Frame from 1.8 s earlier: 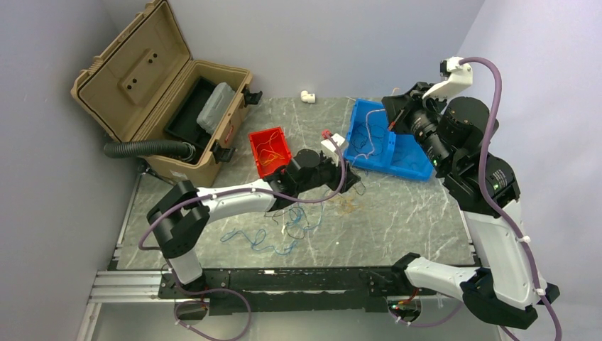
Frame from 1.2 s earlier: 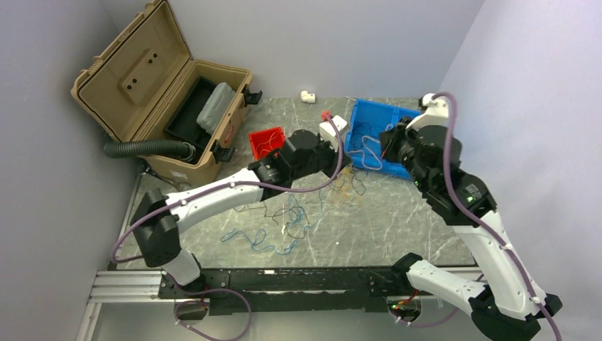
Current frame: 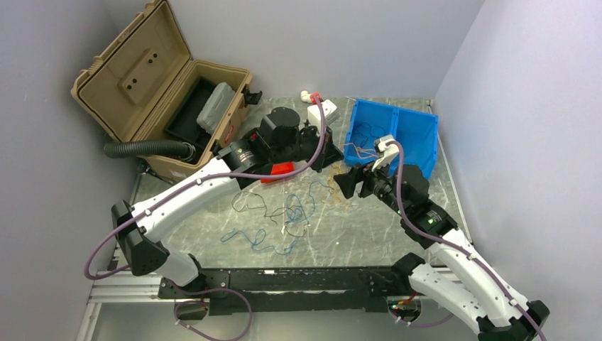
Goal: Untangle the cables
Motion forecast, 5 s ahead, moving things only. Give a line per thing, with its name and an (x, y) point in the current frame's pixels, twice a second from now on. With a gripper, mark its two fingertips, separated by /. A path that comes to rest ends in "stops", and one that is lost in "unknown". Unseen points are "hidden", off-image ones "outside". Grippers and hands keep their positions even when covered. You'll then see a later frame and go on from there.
thin orange cable: (356, 154) (348, 152) (327, 113) (310, 102) (307, 113) (256, 126) (263, 122) (268, 145) (271, 156) (272, 158) (269, 160)
thin orange cable: (335, 185) (333, 175) (319, 186) (311, 195) (316, 198) stops
robot's left gripper: (343, 156)/(343, 156) (343, 151)/(343, 151) (313, 107)/(313, 107) (303, 108)/(303, 108) (301, 117)/(301, 117) (264, 110)/(264, 110) (268, 104)/(268, 104) (269, 102)/(269, 102) (270, 129)/(270, 129) (267, 148)/(267, 148) (257, 161)/(257, 161)
robot's right gripper: (335, 176)/(355, 167) (332, 188)/(348, 186) (351, 196)/(354, 196) (364, 186)/(368, 187) (348, 175)/(370, 172) stops

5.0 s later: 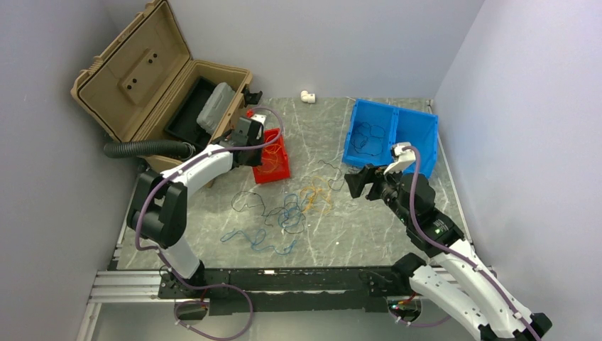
robot's left gripper: (257, 161)/(257, 161) (264, 155)/(264, 155) (259, 148)/(269, 149) (275, 136)/(292, 139) (264, 143)/(284, 147) (234, 159)/(257, 164) (214, 170)/(241, 174) (210, 171)/(238, 175) (206, 171)/(234, 175) stops
robot's right gripper: (346, 174)/(369, 171) (346, 175)/(369, 171) (343, 174)/(366, 171) (342, 174)/(365, 172) (325, 166)/(344, 171) (293, 145)/(306, 157) (295, 143)/(302, 153) (295, 144)/(296, 145) (288, 139)/(288, 139) (274, 133)/(274, 133) (270, 150)/(270, 150)

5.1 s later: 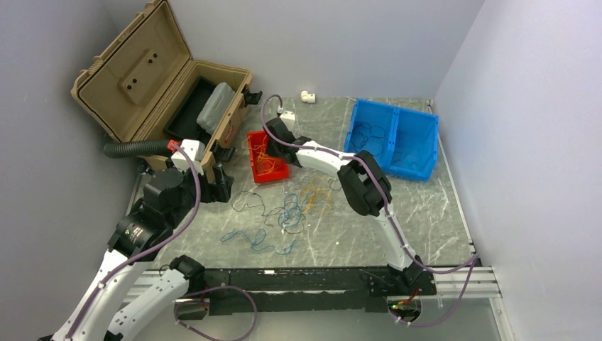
robot's left gripper: (203, 173)/(232, 177) (204, 173)/(233, 177) (205, 174)/(234, 178) (207, 174)/(235, 178) (208, 174)/(236, 179) (209, 174)/(237, 179) (212, 175)/(240, 180) (213, 175)/(241, 180) (222, 174)/(249, 178) (244, 152)/(266, 153) (251, 137)/(273, 138)
robot's right gripper: (269, 149)/(270, 150) (265, 141)/(276, 142) (263, 136)/(277, 137) (264, 143)/(273, 143) (265, 150)/(274, 150) (266, 150)/(278, 148) (259, 137)/(278, 134) (258, 132)/(278, 130) (269, 138)/(289, 139) (315, 128)/(335, 132) (340, 143)/(360, 147)

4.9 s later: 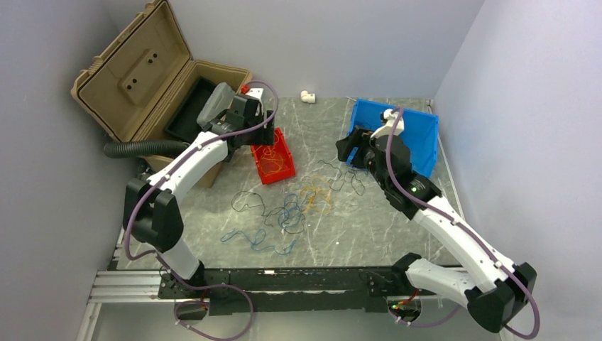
robot's left gripper: (251, 138)/(273, 139) (255, 135)/(276, 136) (259, 135)/(277, 133) (265, 135)/(279, 132) (270, 134)/(270, 134) (267, 144)/(267, 144) (268, 150)/(268, 150) (274, 152)/(274, 152) (273, 152)/(275, 152) (267, 145)/(275, 146) (263, 134)/(280, 135)
robot's right gripper: (338, 142)/(359, 146) (344, 148)/(364, 152) (344, 149)/(364, 153) (344, 150)/(365, 153) (345, 149)/(366, 152) stops

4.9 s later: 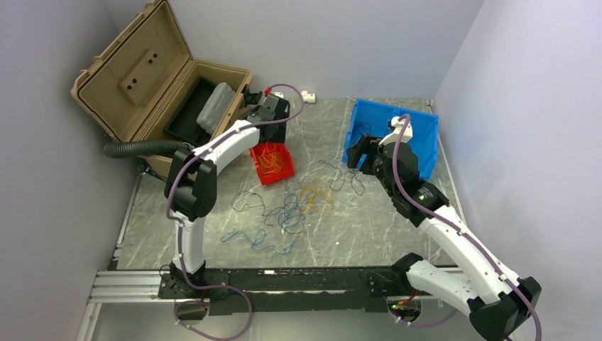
thin black cable: (342, 176) (342, 176) (342, 176) (342, 176) (345, 178) (350, 176) (358, 160) (364, 145) stops
robot's left gripper: (265, 137)/(279, 139) (258, 125)/(284, 127) (270, 172)/(295, 180) (284, 177)/(307, 186) (273, 172)/(297, 183) (263, 173)/(288, 184) (254, 176)/(280, 187) (232, 168)/(260, 182) (228, 171)/(255, 186) (228, 172)/(256, 187) (235, 175)/(261, 191)
robot's right gripper: (349, 149)/(370, 152) (346, 156)/(373, 160) (345, 182)/(368, 186) (342, 181)/(366, 188) (340, 171)/(364, 178) (348, 173)/(349, 173) (346, 158)/(346, 158) (368, 129)/(369, 129) (374, 120)/(375, 121) (366, 118)/(382, 126) (338, 162)/(362, 165)

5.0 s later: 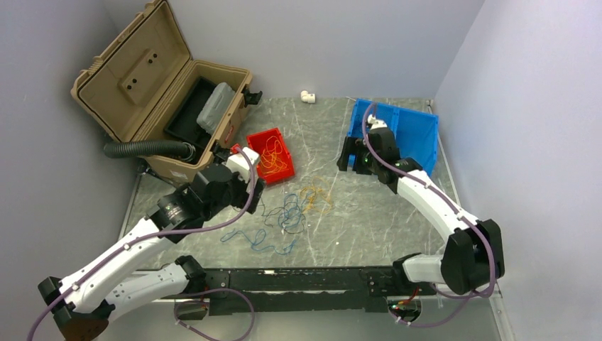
thin orange cable: (316, 198) (316, 198) (315, 198) (311, 196) (321, 169) (333, 151) (338, 144) (347, 138) (387, 138) (409, 138) (395, 133)
thin blue cable: (293, 213) (293, 213) (293, 213) (293, 213) (295, 211) (305, 205) (307, 205) (306, 206) (318, 203) (328, 203) (329, 207)
thin black cable: (264, 209) (268, 210) (270, 211) (270, 211) (275, 212) (282, 210) (284, 209) (287, 209) (295, 209) (301, 211) (306, 213)
robot's left gripper: (235, 175)/(261, 191) (260, 186)/(284, 200) (270, 187)/(292, 200) (270, 186)/(292, 199) (269, 185)/(292, 198) (278, 181)/(298, 195) (297, 172)/(313, 189) (313, 178)/(328, 196) (322, 188)/(322, 188) (285, 204)/(285, 204) (288, 188)/(306, 204)
robot's right gripper: (338, 163)/(362, 166) (325, 182)/(345, 181) (320, 197)/(336, 195) (329, 195)/(329, 194) (338, 161)/(339, 161) (351, 140)/(352, 140) (351, 136)/(352, 135) (359, 121)/(359, 121) (404, 115)/(404, 116) (433, 121)/(433, 121) (417, 107)/(418, 107)

